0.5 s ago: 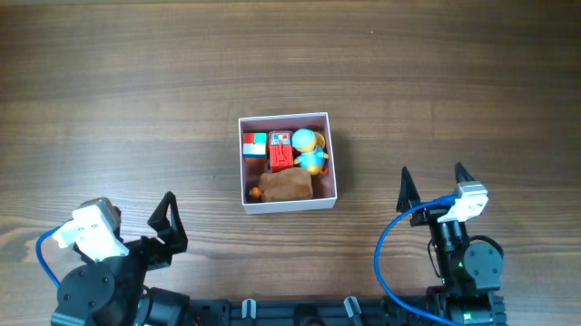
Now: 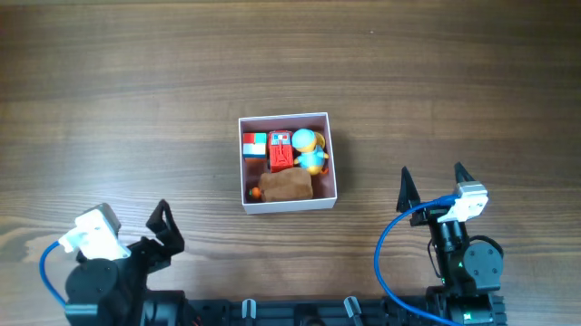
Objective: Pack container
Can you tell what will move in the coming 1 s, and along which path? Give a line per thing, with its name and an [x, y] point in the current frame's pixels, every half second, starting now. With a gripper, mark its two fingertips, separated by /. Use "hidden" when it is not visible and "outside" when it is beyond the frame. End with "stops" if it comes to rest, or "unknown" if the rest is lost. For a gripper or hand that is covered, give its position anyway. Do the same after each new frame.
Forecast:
robot's left gripper: [116, 221]/[165, 203] [125, 167]/[174, 162] [143, 177]/[188, 170]

